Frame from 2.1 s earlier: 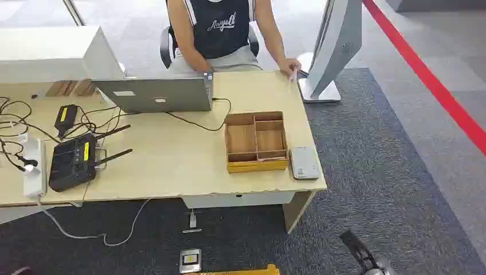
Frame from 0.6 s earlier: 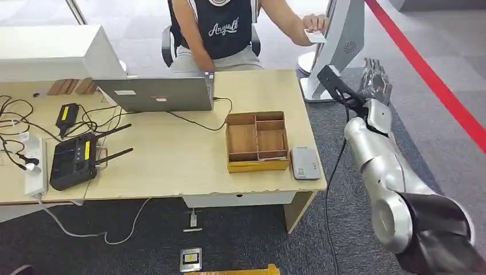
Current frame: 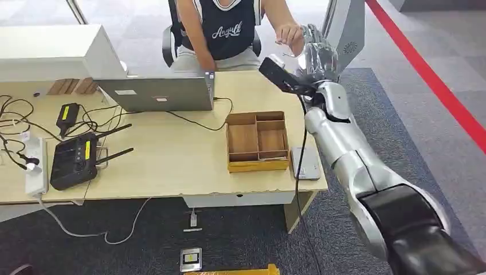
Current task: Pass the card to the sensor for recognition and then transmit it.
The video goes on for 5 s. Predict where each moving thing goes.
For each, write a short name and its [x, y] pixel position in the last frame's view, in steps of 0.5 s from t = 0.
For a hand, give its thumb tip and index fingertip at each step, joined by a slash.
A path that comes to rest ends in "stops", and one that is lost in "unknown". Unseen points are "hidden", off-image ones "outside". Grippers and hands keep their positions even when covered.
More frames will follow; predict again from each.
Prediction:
white ID card: [289, 53] [270, 82] [274, 82] [278, 81] [285, 84] [295, 90] [306, 96] [306, 115] [305, 133] [303, 146] [302, 153]
right robot hand: [298, 50]/[303, 26] [279, 67]/[275, 42] [279, 72]/[278, 51] [278, 76]/[280, 61] [282, 82]/[286, 70] [292, 88]/[295, 77] [301, 94]/[305, 84] [301, 112]/[305, 102] [300, 129]/[305, 119] [298, 141]/[302, 131] [296, 148]/[300, 138]
human hand on the right: [279, 43]/[288, 44] [263, 73]/[268, 76] [265, 73]/[270, 77] [267, 73]/[273, 78] [269, 75]/[275, 80] [272, 79]/[278, 83] [274, 84]/[280, 87] stops

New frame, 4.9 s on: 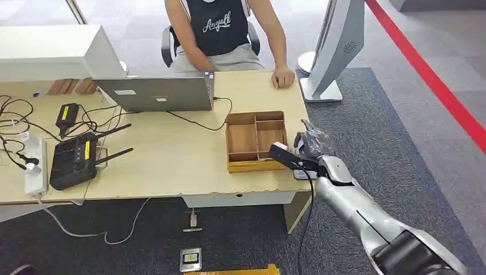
white ID card: [301, 153] [303, 155] [304, 156] [305, 157] [304, 156] [304, 157] [305, 147] [307, 122] [309, 89] [308, 62] [293, 66]
right robot hand: [295, 147]/[299, 137] [297, 150]/[301, 140] [299, 151]/[302, 141] [300, 152]/[304, 142] [304, 157]/[308, 147] [302, 160]/[307, 150] [300, 147]/[305, 138] [301, 122]/[306, 113] [303, 89]/[309, 79] [303, 64]/[308, 52] [293, 68]/[295, 52]
human hand on the right: [273, 84]/[279, 87] [273, 84]/[279, 87] [273, 84]/[279, 87] [273, 84]/[279, 87] [273, 84]/[279, 87] [273, 84]/[279, 88] [273, 84]/[279, 88] [279, 77]/[286, 79] [289, 67]/[298, 66] [295, 60]/[305, 56] [283, 65]/[292, 61]

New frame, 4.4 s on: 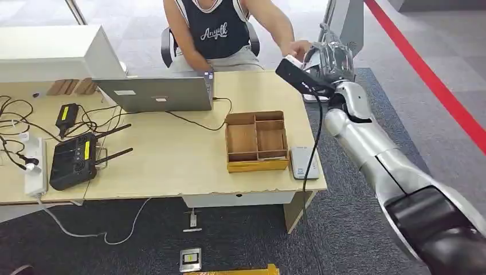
white ID card: [311, 62] [296, 65] [281, 69] [274, 79] [276, 90] stops
right robot hand: [305, 63]/[311, 52] [295, 67]/[297, 52] [285, 72]/[284, 52] [280, 75]/[277, 52] [282, 76]/[275, 52] [280, 96]/[270, 73] [273, 135]/[260, 110] [267, 151]/[251, 127] [269, 152]/[253, 128] [273, 152]/[258, 128] [278, 152]/[265, 127]
human hand on the right: [297, 58]/[308, 55] [285, 64]/[294, 60] [273, 70]/[281, 65] [270, 78]/[277, 77] [278, 84]/[285, 88] [282, 87]/[294, 92] [284, 90]/[298, 95] stops

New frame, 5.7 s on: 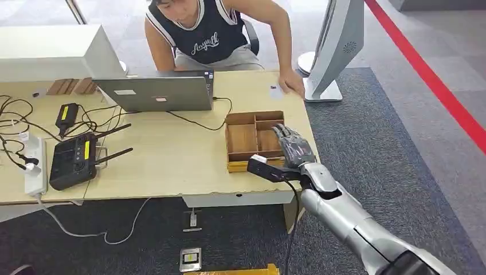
thin key card: [271, 159] [271, 159] [271, 159] [271, 159] [271, 159] [271, 159] [272, 158] [274, 152] [278, 141] [282, 123] [286, 100]
right robot hand: [283, 152]/[272, 127] [279, 152]/[267, 126] [278, 153]/[266, 127] [282, 153]/[271, 127] [285, 153]/[275, 127] [283, 155]/[273, 128] [274, 157]/[272, 141] [272, 152]/[275, 144] [275, 142]/[279, 133] [280, 124]/[283, 115] [285, 100]/[287, 91]
human hand on the right: [286, 92]/[300, 96] [286, 92]/[300, 96] [286, 92]/[300, 96] [286, 92]/[300, 96] [286, 92]/[300, 96] [286, 92]/[300, 96] [286, 92]/[300, 96] [286, 91]/[300, 95] [285, 90]/[299, 94] [281, 84]/[296, 89] [274, 74]/[289, 81]

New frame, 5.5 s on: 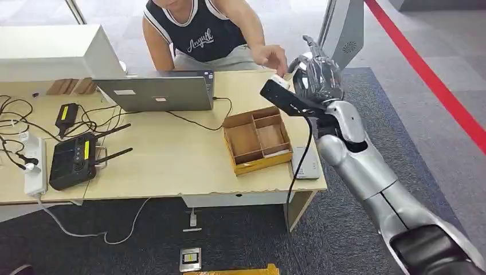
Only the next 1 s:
thin key card: [290, 77] [273, 61] [259, 77]
right robot hand: [290, 77]/[291, 68] [274, 58]/[276, 49] [263, 76]/[264, 62]
human hand on the right: [268, 65]/[283, 73] [267, 58]/[276, 58] [253, 77]/[260, 80]

